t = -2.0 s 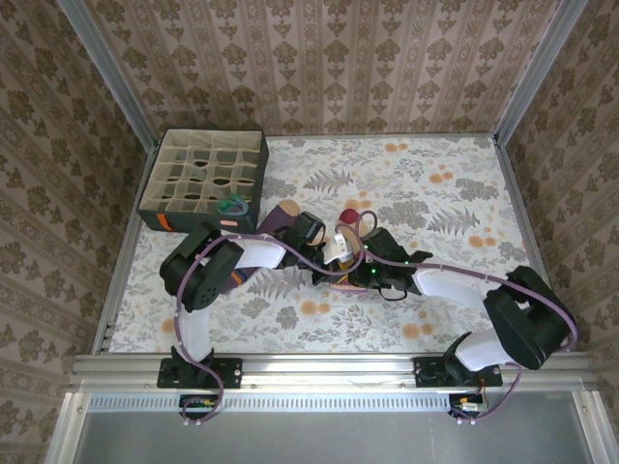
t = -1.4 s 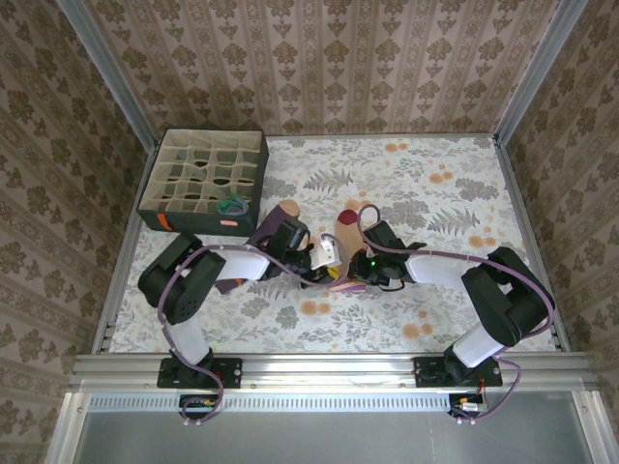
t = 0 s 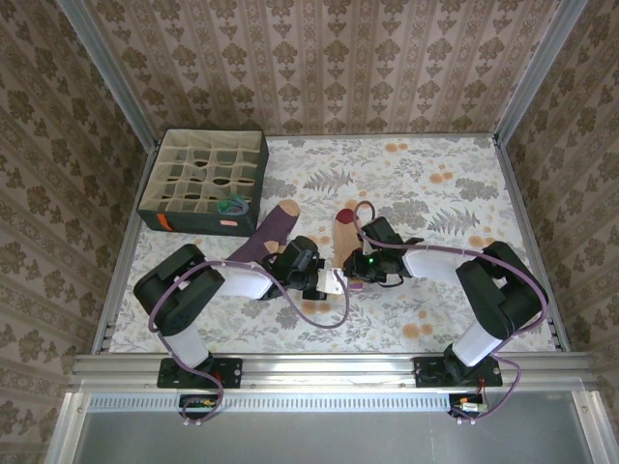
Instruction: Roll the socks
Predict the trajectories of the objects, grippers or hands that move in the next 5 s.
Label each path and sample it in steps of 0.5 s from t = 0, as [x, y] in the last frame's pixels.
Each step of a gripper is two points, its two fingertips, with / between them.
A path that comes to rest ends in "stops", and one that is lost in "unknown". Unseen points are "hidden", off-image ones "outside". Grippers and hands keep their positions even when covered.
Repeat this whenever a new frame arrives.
robot's left gripper: [340, 282]/[339, 284] [335, 285]/[335, 285] [337, 282]/[337, 282] [335, 278]/[336, 278] [336, 276]/[336, 276] [330, 266]/[331, 266] [319, 259]/[320, 260] [299, 239]/[317, 262] [301, 243]/[321, 267] [302, 242]/[322, 268] [324, 266]/[327, 285]
robot's right gripper: [346, 274]/[350, 275] [349, 276]/[358, 277] [344, 275]/[353, 275] [340, 278]/[349, 278] [343, 278]/[350, 278] [343, 272]/[343, 272] [337, 268]/[337, 268] [342, 271]/[342, 271] stops

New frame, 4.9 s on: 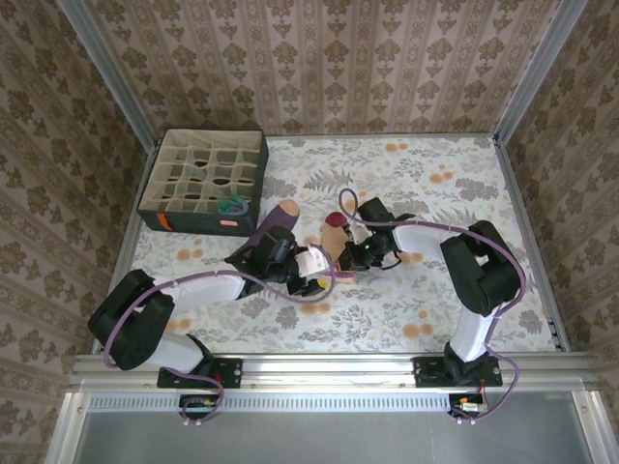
tan sock with red toe: [337, 248] [337, 248] [339, 248] [347, 250] [350, 251] [349, 249] [346, 247] [346, 245] [349, 242] [344, 235] [343, 237]
robot's left gripper: [319, 262]/[325, 282] [330, 271]/[330, 283] [334, 269]/[334, 275] [337, 277]/[337, 277] [340, 276]/[340, 276] [344, 269]/[344, 269] [333, 262]/[335, 268] [345, 261]/[346, 270] [349, 257]/[350, 265] [346, 245]/[348, 250] [346, 252]/[347, 253]
robot's right gripper: [342, 269]/[342, 269] [344, 270]/[344, 270] [344, 270]/[344, 270] [348, 270]/[356, 271] [359, 269]/[369, 271] [354, 265]/[364, 267] [356, 262]/[358, 262] [355, 262]/[359, 263] [355, 259]/[362, 261] [359, 254]/[371, 256] [357, 242]/[369, 243]

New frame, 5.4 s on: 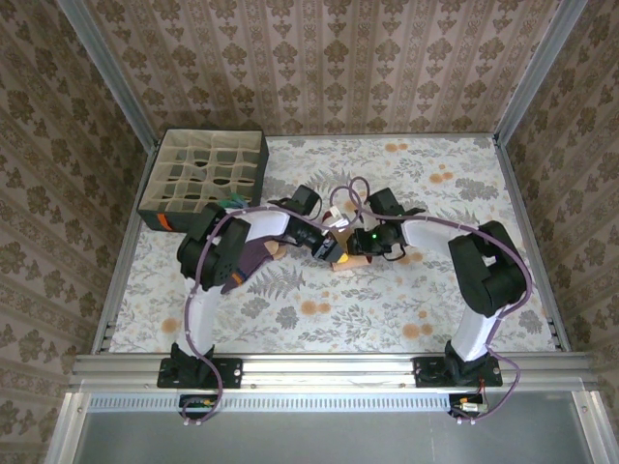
tan sock with red toe: [344, 244] [341, 253] [337, 250] stops
robot's left gripper: [345, 258]/[345, 260] [340, 271]/[342, 279] [335, 270]/[336, 283] [339, 268]/[339, 269] [338, 259]/[339, 260] [338, 259]/[339, 260] [337, 262]/[338, 262] [337, 263]/[337, 263] [330, 262]/[332, 266] [327, 263]/[329, 272] [333, 260]/[334, 269]
robot's right gripper: [350, 251]/[356, 251] [351, 266]/[351, 266] [347, 265]/[347, 265] [345, 264]/[353, 265] [358, 254]/[369, 256] [345, 257]/[357, 258] [353, 248]/[366, 248] [340, 251]/[348, 252] [339, 255]/[339, 255] stops

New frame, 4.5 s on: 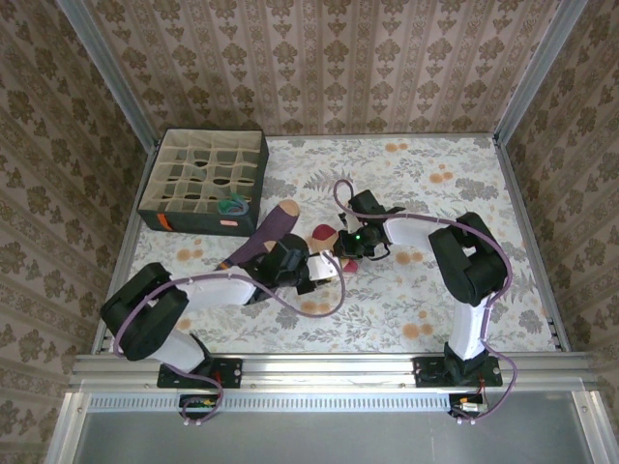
robot's left gripper: [327, 263]/[329, 272] [333, 260]/[334, 269] [337, 255]/[338, 257] [334, 251]/[335, 251] [333, 252]/[333, 252] [335, 266]/[337, 271] [332, 265]/[335, 280] [334, 264]/[335, 273] [334, 263]/[335, 266] [337, 266]/[338, 268] [326, 267]/[329, 274]
robot's right gripper: [338, 258]/[338, 258] [339, 256]/[339, 256] [346, 249]/[358, 250] [350, 243]/[363, 245] [340, 244]/[350, 245] [347, 260]/[349, 260] [347, 262]/[348, 263] [346, 263]/[350, 263] [349, 258]/[361, 260] [347, 258]/[360, 260] [344, 261]/[345, 262]

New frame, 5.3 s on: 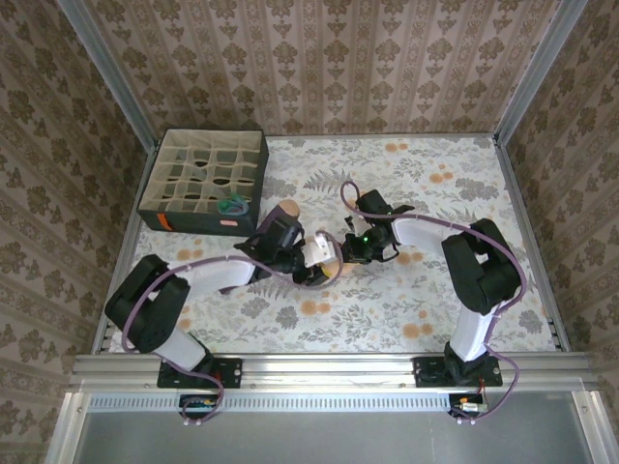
robot's left gripper: [325, 261]/[329, 274] [331, 262]/[334, 275] [331, 258]/[331, 259] [330, 257]/[330, 257] [321, 260]/[324, 265] [321, 255]/[325, 271] [334, 257]/[336, 263] [331, 255]/[332, 256] [330, 253]/[330, 254] [326, 253]/[329, 255] [312, 253]/[321, 254]
robot's right gripper: [344, 262]/[345, 262] [343, 263]/[345, 263] [350, 255]/[364, 255] [342, 248]/[355, 249] [335, 253]/[337, 254] [336, 255]/[337, 255] [341, 258]/[345, 258] [348, 250]/[362, 252] [340, 248]/[354, 249] [339, 251]/[344, 251] [339, 252]/[344, 252]

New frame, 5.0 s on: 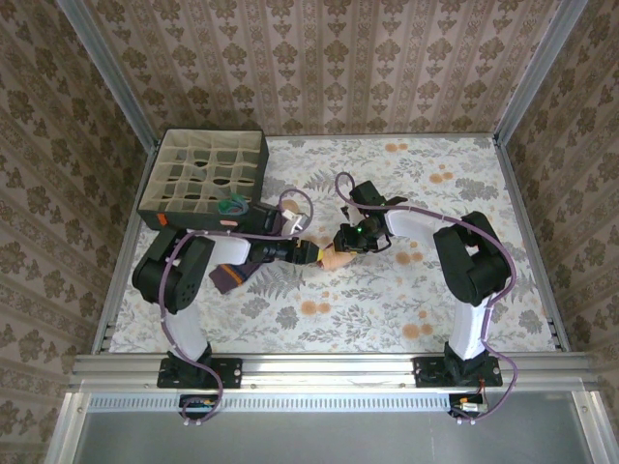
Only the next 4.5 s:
robot's left gripper: [312, 253]/[321, 255] [325, 249]/[332, 248] [329, 250]/[329, 250] [332, 255]/[332, 255] [333, 256]/[333, 256] [335, 259]/[335, 259] [333, 260]/[333, 260] [333, 262]/[333, 262] [326, 258]/[330, 256] [291, 204]/[296, 205]
robot's right gripper: [339, 252]/[344, 252] [338, 252]/[344, 252] [337, 252]/[345, 253] [345, 254]/[359, 253] [344, 258]/[356, 245] [343, 271]/[347, 249] [341, 277]/[343, 255] [338, 277]/[339, 261] [336, 270]/[336, 267] [337, 251]/[339, 247]

